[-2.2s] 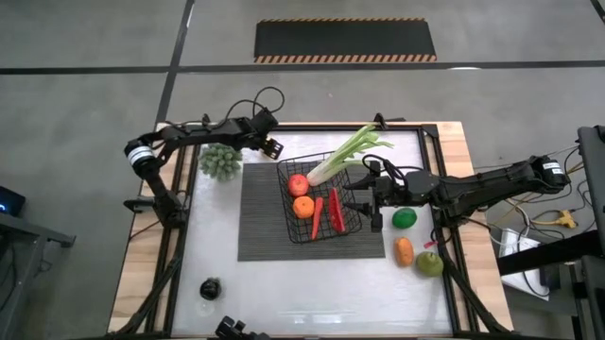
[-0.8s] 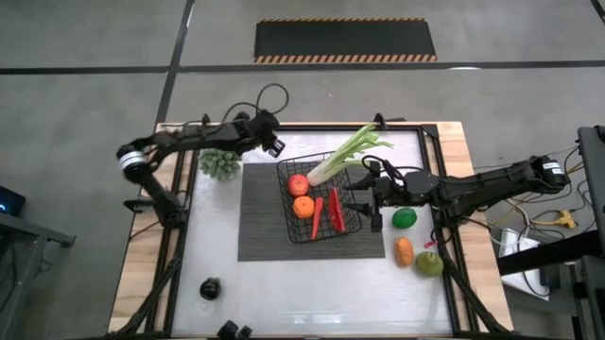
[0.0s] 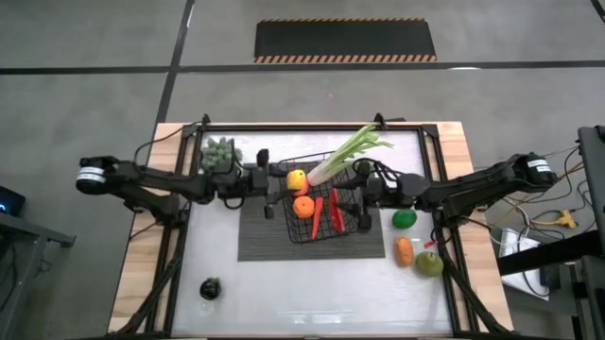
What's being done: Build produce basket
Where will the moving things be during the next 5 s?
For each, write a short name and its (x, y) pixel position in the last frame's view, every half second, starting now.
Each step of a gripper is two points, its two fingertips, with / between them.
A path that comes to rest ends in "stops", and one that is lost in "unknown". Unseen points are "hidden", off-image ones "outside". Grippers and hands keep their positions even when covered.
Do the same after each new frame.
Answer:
yellow lemon: (296, 179) (303, 189) (315, 191) (316, 192) (323, 192) (338, 192) (344, 193) (335, 193) (327, 193) stops
robot's left gripper: (298, 176)/(299, 187) (306, 186)/(307, 197) (317, 187)/(318, 199) (317, 186)/(318, 200) (316, 180)/(319, 200) (316, 181)/(319, 201) (317, 180)/(319, 200) (312, 181)/(313, 203) (312, 210)/(310, 231) (298, 231)/(304, 249) (221, 285)/(236, 294)
robot's right gripper: (331, 202)/(331, 187) (327, 196)/(328, 177) (310, 198)/(312, 178) (312, 190)/(313, 183) (318, 190)/(319, 182) (337, 192)/(338, 185) (332, 188)/(334, 181) (315, 183)/(320, 173) (318, 179)/(323, 165) (323, 175)/(326, 161) (324, 177)/(327, 162)

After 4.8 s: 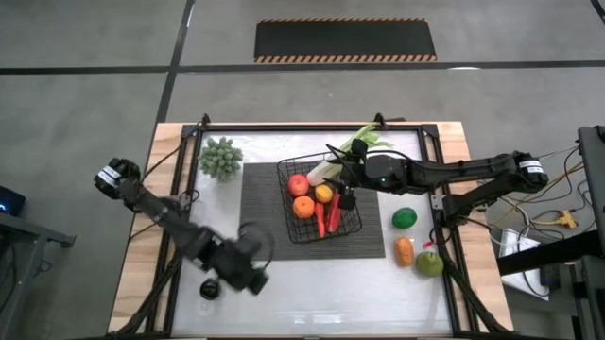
dark mangosteen with green cap: (211, 289) hidden hidden hidden (265, 254) (275, 240) (287, 228) (298, 218) (306, 208) (307, 205) (308, 203)
robot's left gripper: (256, 265)/(267, 277) (200, 290)/(218, 294) (198, 286)/(216, 291) (204, 292)/(218, 296) (247, 253)/(257, 264) (269, 234)/(278, 249) (283, 234)/(289, 250) (295, 216)/(302, 231) (299, 201)/(307, 215) (299, 196)/(308, 210) (299, 195)/(308, 209)
robot's right gripper: (324, 176)/(327, 162) (324, 177)/(327, 162) (324, 177)/(328, 162) (325, 177)/(328, 163) (325, 178)/(328, 163) (324, 178)/(327, 164) (324, 176)/(328, 161) (330, 219)/(321, 195) (313, 219)/(306, 196) (309, 215)/(304, 192) (309, 215)/(304, 192)

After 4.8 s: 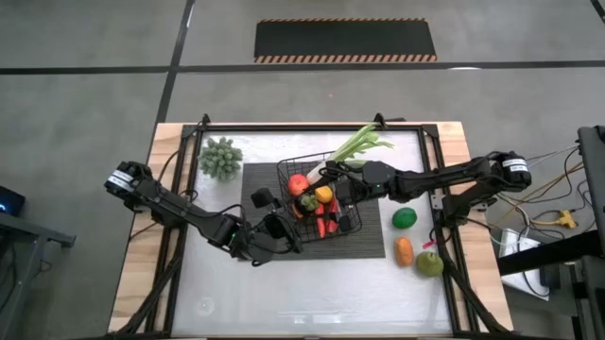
dark mangosteen with green cap: (307, 203) (309, 204) (309, 205) (314, 200) (315, 203) (311, 214) (308, 226) stops
robot's left gripper: (299, 195)/(308, 209) (301, 196)/(310, 211) (300, 195)/(310, 212) (294, 192)/(306, 213) (280, 185)/(293, 206) (277, 184)/(290, 204) (277, 185)/(290, 206) (270, 202)/(274, 218) (277, 175)/(277, 175) (275, 163)/(275, 163) (292, 207)/(292, 207)
robot's right gripper: (309, 215)/(304, 192) (309, 215)/(304, 192) (308, 212)/(304, 196) (311, 211)/(307, 195) (312, 210)/(312, 196) (303, 225)/(303, 210) (304, 225)/(304, 207) (346, 204)/(349, 185) (356, 188)/(356, 186) (359, 188)/(359, 188) (389, 201)/(389, 201)

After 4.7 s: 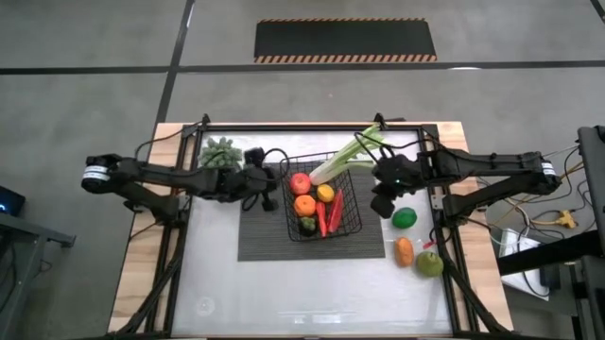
dark green lime: (405, 218) hidden hidden hidden hidden hidden hidden (334, 193) (324, 188) (320, 195) (325, 202)
robot's left gripper: (282, 171)/(282, 171) (293, 209)/(293, 209) (290, 206)/(290, 206) (289, 203)/(289, 203) (289, 203)/(289, 203) (288, 199)/(288, 199) stops
robot's right gripper: (372, 190)/(372, 190) (393, 206)/(397, 203) (398, 231)/(400, 210) (404, 231)/(402, 211) (404, 227)/(402, 212) (397, 224)/(398, 210) (367, 217)/(369, 203) (327, 201)/(332, 186) (320, 192)/(326, 179) stops

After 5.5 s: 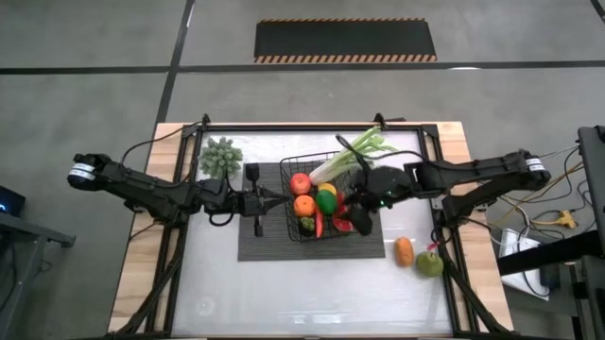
oblong orange papaya: (404, 251) (404, 251) (404, 251) (404, 251) (404, 252) (403, 254) (388, 253) (358, 226) (334, 183) (318, 171) (313, 176)
robot's right gripper: (336, 215)/(339, 203) (388, 243)/(399, 233) (399, 250)/(417, 239) (398, 254)/(415, 244) (394, 257)/(411, 247) (396, 256)/(406, 249) (390, 262)/(395, 254) (358, 235)/(359, 224) (333, 182)/(338, 173) (313, 174)/(318, 167) (310, 178)/(316, 171)

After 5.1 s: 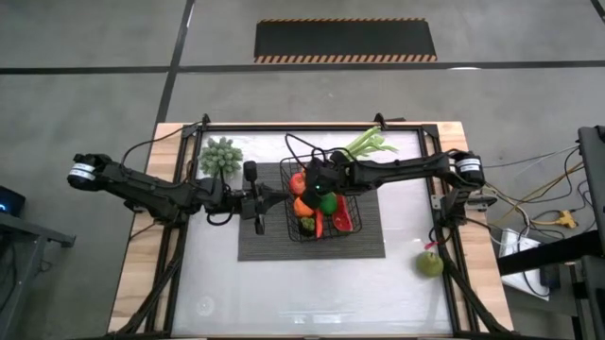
light green pear: (429, 263) (429, 263) (429, 263) (429, 263) (429, 263) (429, 263) (429, 263) (430, 263) (430, 263) (418, 256) (384, 239)
robot's right gripper: (309, 179)/(316, 171) (308, 180)/(318, 167) (314, 180)/(322, 167) (317, 215)/(318, 205) (340, 237)/(341, 231) (395, 240)/(409, 232) (414, 260)/(435, 248) (427, 269)/(448, 257) (428, 272)/(448, 260) (428, 265)/(436, 261) (401, 267)/(408, 262)

